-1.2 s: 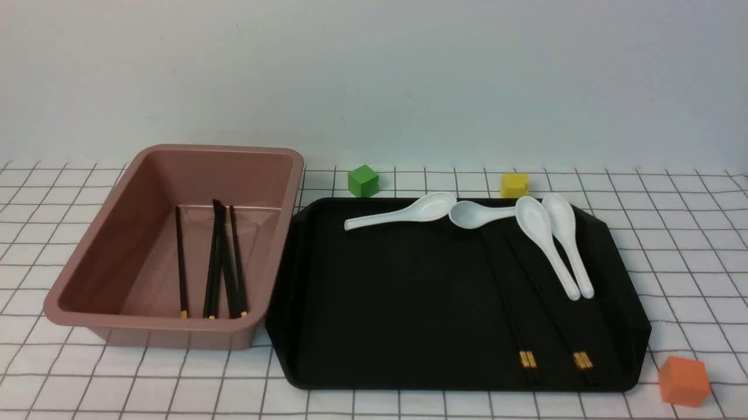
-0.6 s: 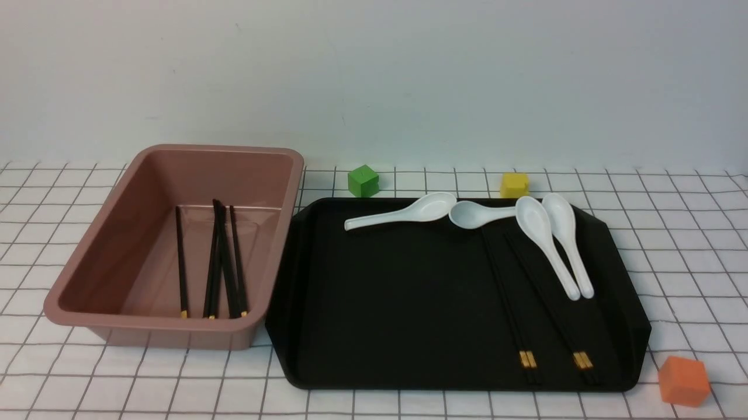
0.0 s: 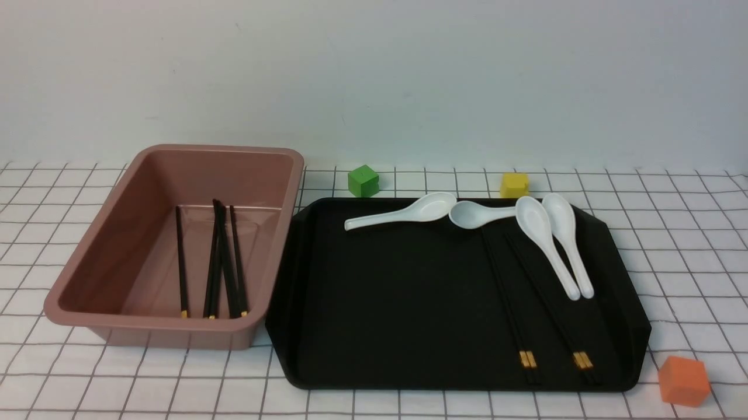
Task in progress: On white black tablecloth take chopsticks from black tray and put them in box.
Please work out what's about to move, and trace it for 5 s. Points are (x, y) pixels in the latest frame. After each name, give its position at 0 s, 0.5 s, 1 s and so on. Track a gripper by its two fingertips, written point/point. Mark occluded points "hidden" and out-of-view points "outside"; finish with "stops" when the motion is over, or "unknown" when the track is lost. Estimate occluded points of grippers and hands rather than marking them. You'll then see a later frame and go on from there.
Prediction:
pair of black chopsticks with gold bands: (506, 300) (506, 300) (506, 300) (506, 300) (505, 300) (503, 300) (497, 299) (492, 261) (284, 187) (189, 187) (205, 241)
robot's right gripper: outside outside outside outside (551, 363)/(578, 360) (502, 347)/(530, 342) (512, 353)/(525, 350) (524, 320)/(538, 318) (251, 213)/(264, 211) (199, 264)/(224, 255) (405, 79)/(405, 79)

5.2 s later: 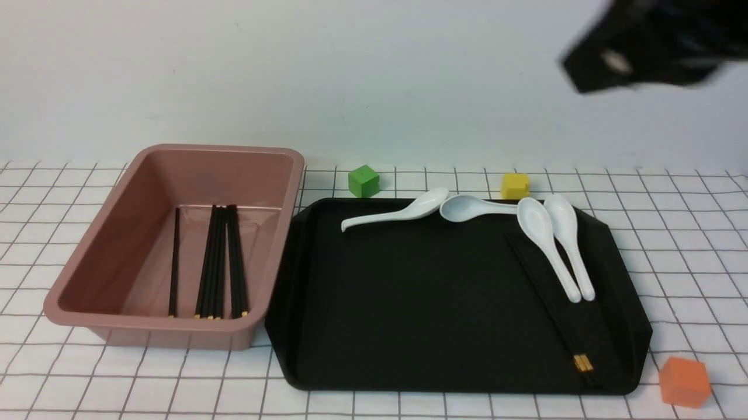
robot's right gripper: (596, 80)/(596, 80) outside outside outside outside outside outside stops

